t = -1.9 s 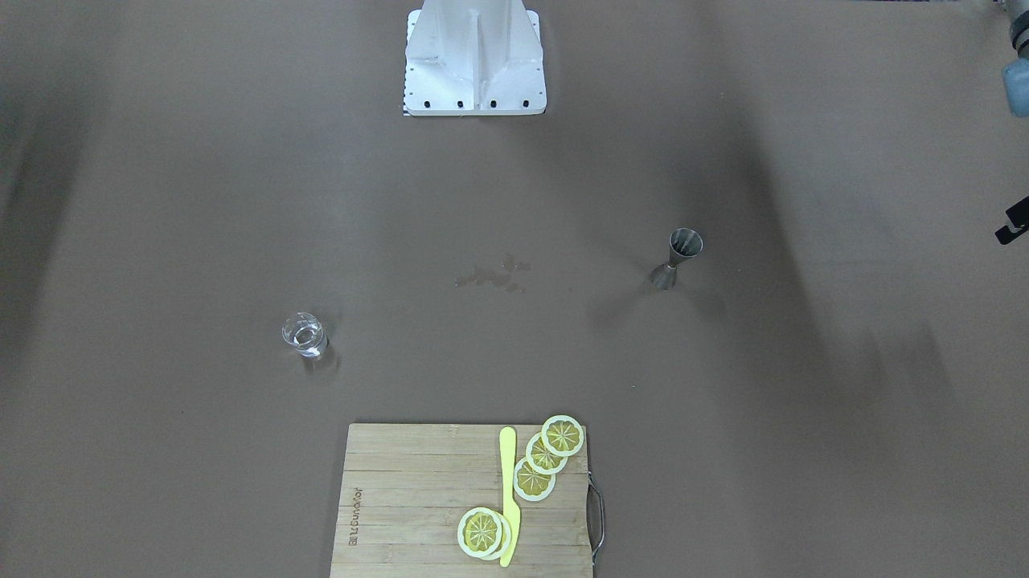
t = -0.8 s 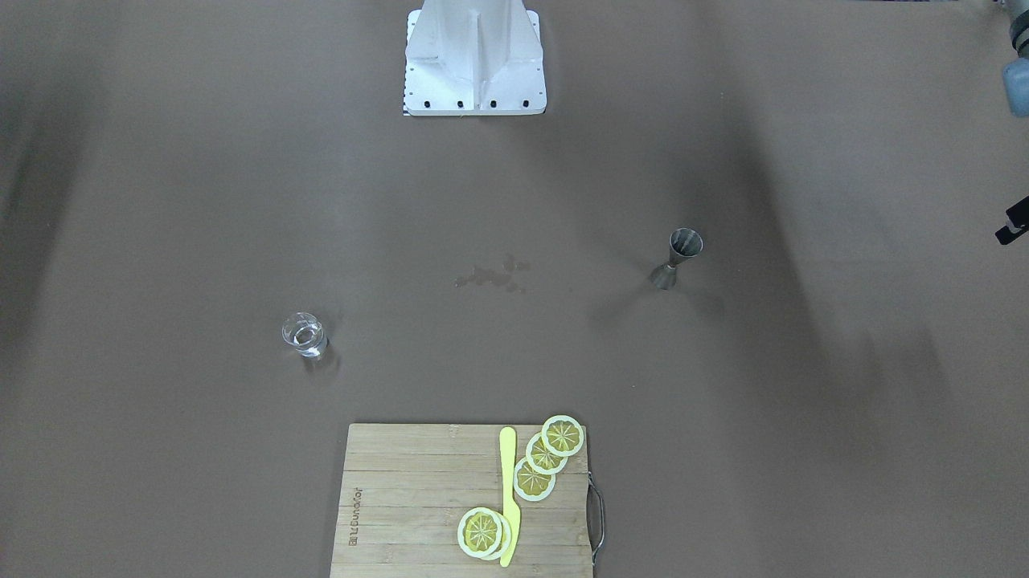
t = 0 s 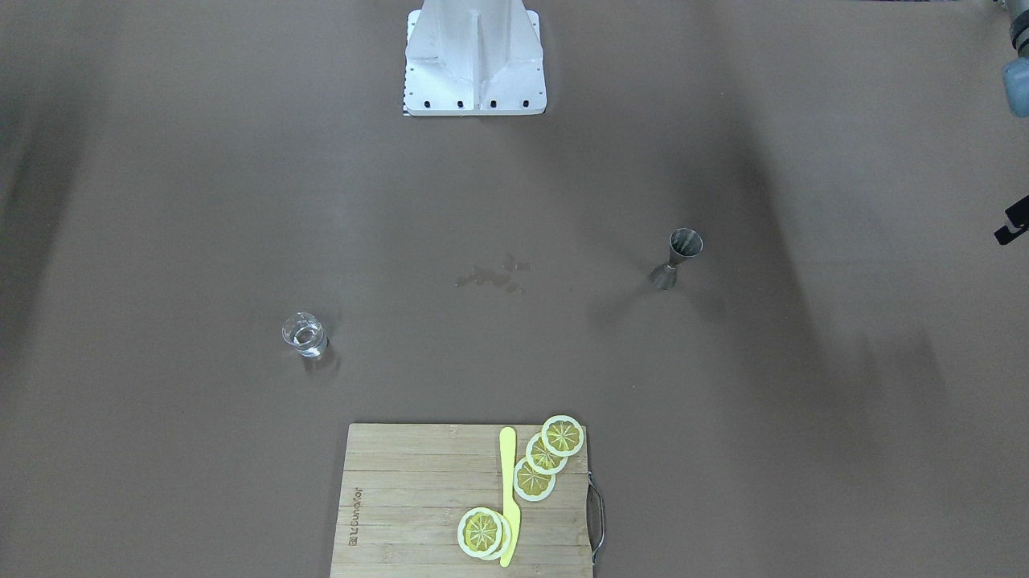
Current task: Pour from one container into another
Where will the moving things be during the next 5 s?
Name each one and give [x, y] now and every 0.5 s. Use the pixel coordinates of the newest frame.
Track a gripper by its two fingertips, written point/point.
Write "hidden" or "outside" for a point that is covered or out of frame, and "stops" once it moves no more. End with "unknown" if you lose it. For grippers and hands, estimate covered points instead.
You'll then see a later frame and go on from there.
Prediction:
robot's left gripper: outside/[1000, 241] outside/[1000, 241] outside/[1001, 241] outside/[1002, 243] [981, 243]/[920, 236] [906, 225]/[848, 211] [862, 232]/[807, 208] [818, 230]/[770, 198] [796, 229]/[752, 192] [803, 229]/[760, 193] [790, 236]/[748, 196]
robot's right gripper: outside outside outside outside outside outside outside [72, 335]/[4, 390] [134, 340]/[81, 398] [190, 325]/[153, 384] [243, 302]/[221, 358]

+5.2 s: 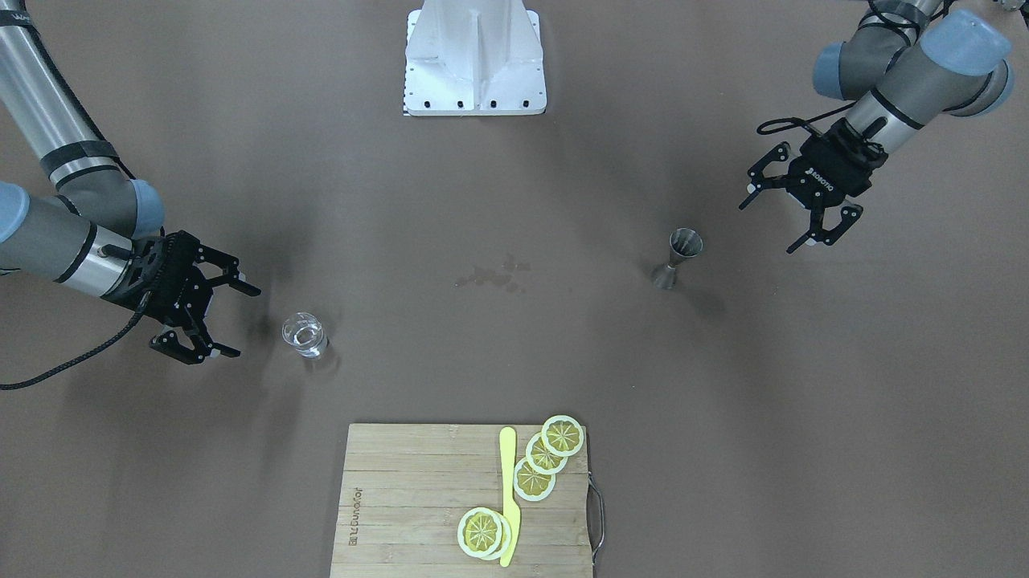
small clear glass cup: [306, 336] [306, 336] [306, 336] [306, 336] [306, 336] [306, 336] [306, 336] [306, 336] [306, 336] [300, 337] [271, 344]
robot's left gripper: [788, 250]/[745, 210] [766, 247]/[720, 213] [742, 206]/[693, 181] [727, 171]/[678, 153] [719, 171]/[673, 157] [725, 186]/[679, 181] [724, 205]/[678, 203] [715, 235]/[670, 235] [701, 253]/[657, 253] [700, 272]/[657, 273] [698, 279]/[661, 280]
robot's right gripper: [255, 297]/[236, 353] [276, 298]/[259, 352] [285, 308]/[268, 361] [292, 313]/[277, 367] [300, 309]/[287, 360] [303, 307]/[290, 360] [310, 313]/[297, 365] [314, 315]/[303, 363] [315, 321]/[307, 359] [314, 327]/[307, 355] [294, 336]/[285, 366]

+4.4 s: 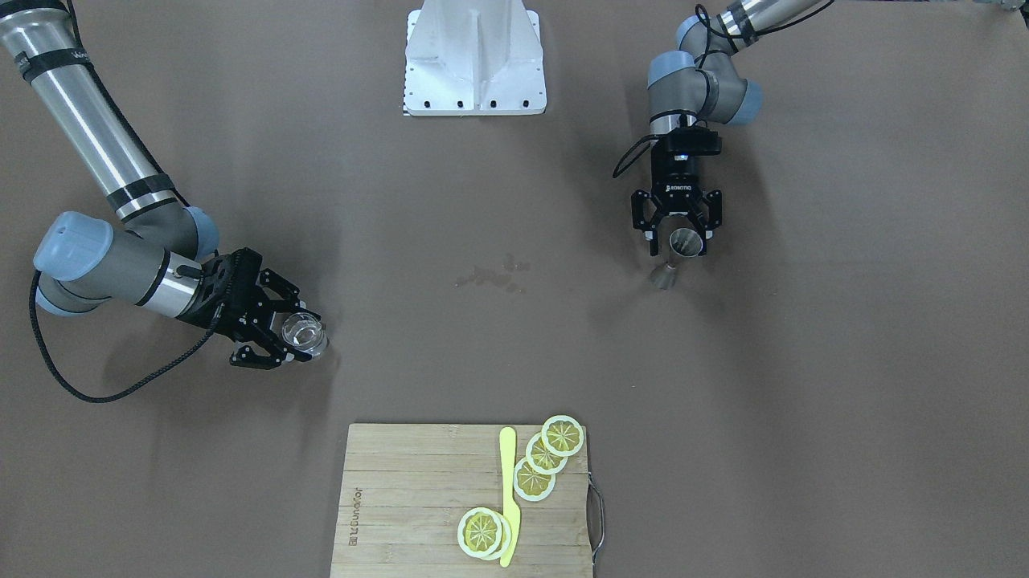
small clear glass cup: [306, 336] [276, 343] [247, 350] [244, 349] [265, 341] [281, 336] [295, 333] [311, 328] [346, 305] [380, 278] [412, 249]
steel double-cone jigger: [677, 258] [677, 258] [677, 258] [670, 257] [657, 255] [621, 259] [570, 268] [523, 276] [513, 273] [512, 268] [521, 261]
robot's left gripper: [698, 269]/[655, 270] [699, 279]/[661, 280] [694, 281]/[660, 282] [683, 285]/[668, 286] [674, 282]/[662, 282] [624, 294]/[611, 293] [554, 305]/[541, 303] [520, 310]/[507, 306] [513, 308]/[500, 304] stops
robot's right gripper: [314, 326]/[308, 354] [299, 334]/[291, 363] [269, 343]/[259, 374] [246, 349]/[233, 383] [274, 330]/[263, 364] [297, 330]/[286, 364] [314, 326]/[307, 358] [331, 318]/[323, 353] [360, 296]/[352, 331] [396, 276]/[390, 311] [430, 234]/[427, 267]

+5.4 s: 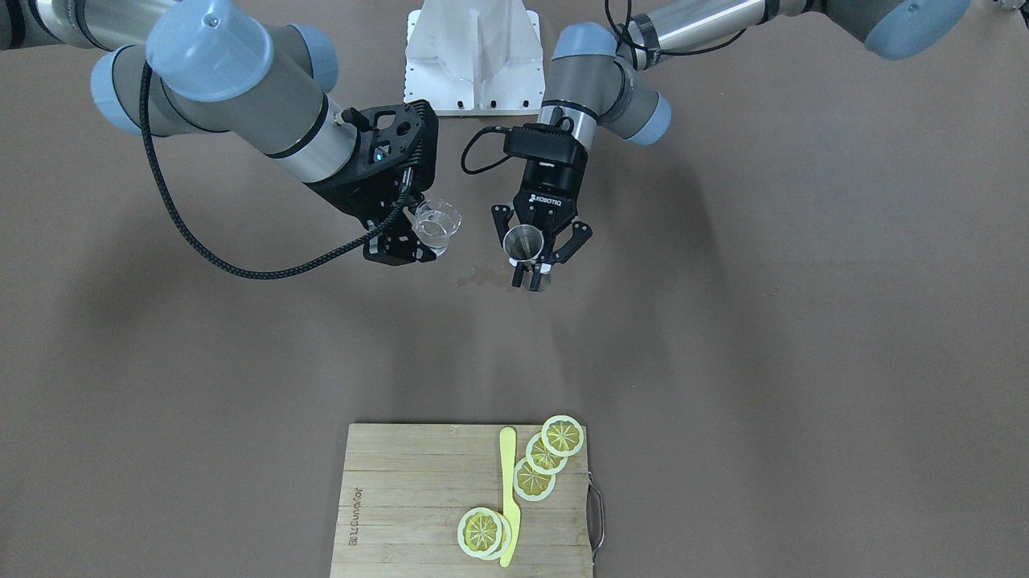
small clear glass cup: [436, 226] [427, 216] [421, 205] [422, 194] [422, 184] [424, 176] [427, 172] [430, 169] [439, 164] [444, 171] [446, 182]
steel double-cone jigger: [527, 255] [539, 246] [541, 238] [524, 234] [507, 229] [495, 225] [493, 220] stops
robot's left gripper: [530, 294]/[516, 290] [561, 271]/[546, 268] [546, 281]/[531, 279] [513, 279]/[499, 277] [500, 266]/[487, 263] [498, 264]/[484, 260] [495, 259]/[481, 256] stops
robot's right gripper: [431, 225]/[429, 259] [420, 210]/[418, 243] [410, 203]/[409, 235] [409, 184]/[409, 216] [415, 177]/[415, 209] [417, 181]/[419, 213] [423, 177]/[425, 209] [424, 173]/[426, 205] [433, 165]/[436, 197] [433, 178]/[435, 211] [436, 192]/[437, 225]

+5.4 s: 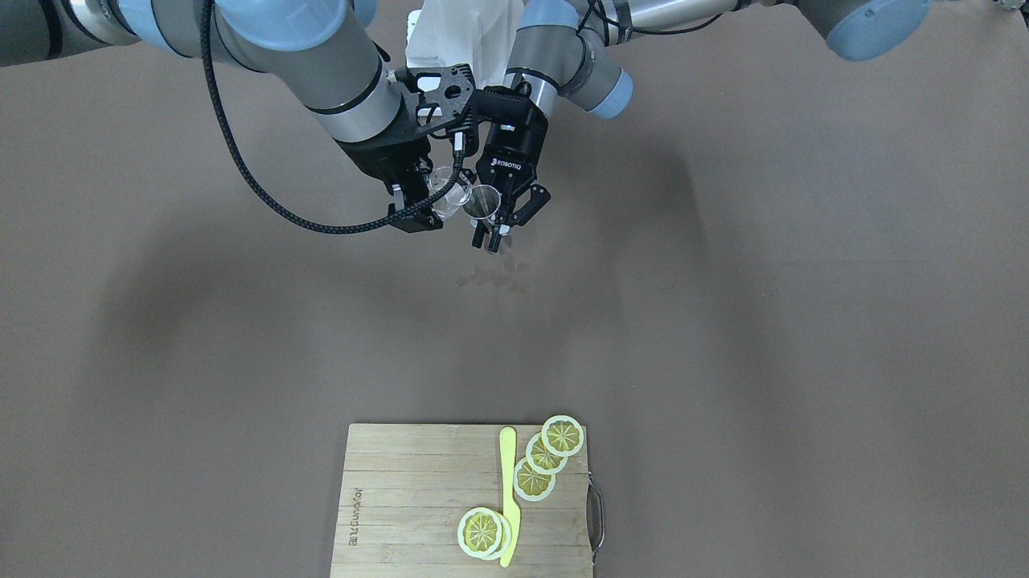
small clear glass cup: [447, 191] [447, 200] [447, 209] [448, 209] [454, 211] [460, 213] [460, 211] [459, 207] [449, 203] [439, 201] [437, 202]
robot's right gripper: [434, 194]/[435, 227] [429, 199]/[430, 233] [431, 211]/[432, 245] [429, 212]/[431, 246] [427, 212]/[430, 246] [437, 216]/[439, 250] [439, 214]/[443, 247] [438, 209]/[443, 241] [424, 203]/[432, 235] [410, 207]/[419, 238] [411, 202]/[421, 234]

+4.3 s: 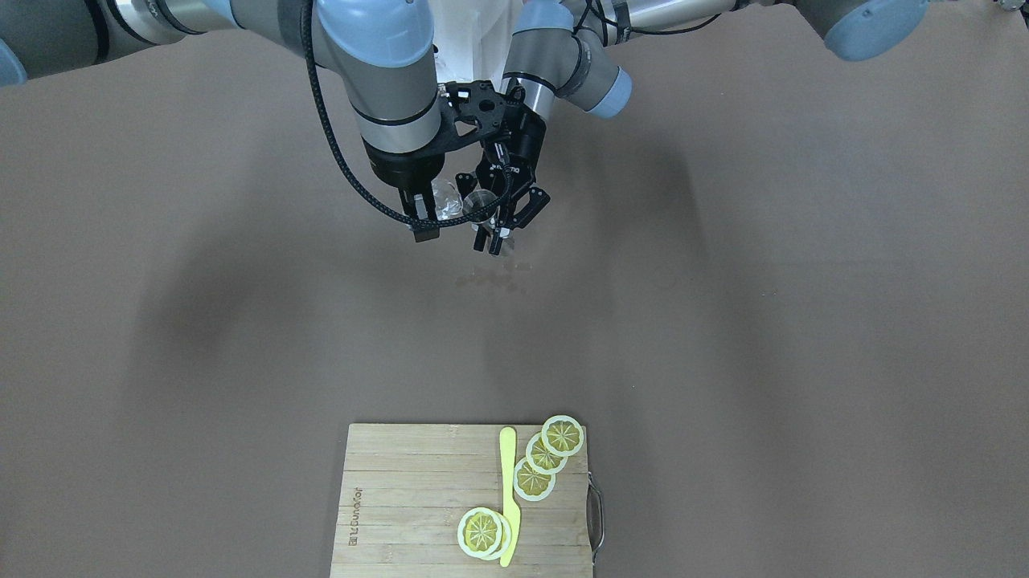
small clear glass cup: [441, 201] [438, 201] [436, 202] [435, 203] [437, 204] [440, 206] [443, 207] [444, 207] [429, 208] [374, 213] [319, 218]
steel double-cone jigger: [490, 220] [490, 221] [490, 221] [490, 221] [490, 220] [490, 219] [490, 218] [490, 218] [496, 217] [516, 214] [537, 211]
robot's left gripper: [492, 256]/[480, 253] [493, 258]/[481, 255] [494, 258]/[482, 255] [494, 258]/[481, 255] [494, 257]/[481, 254] [494, 256]/[481, 253] [494, 256]/[481, 253] [494, 255]/[481, 252] [494, 255]/[481, 252] [496, 256]/[483, 253] [521, 252]/[508, 249]
robot's right gripper: [417, 205]/[425, 237] [409, 205]/[419, 237] [411, 201]/[422, 232] [412, 200]/[423, 231] [422, 200]/[432, 232] [419, 200]/[430, 232] [420, 198]/[431, 231] [432, 201]/[443, 232] [419, 201]/[429, 232] [370, 200]/[379, 230] [323, 217]/[330, 245]

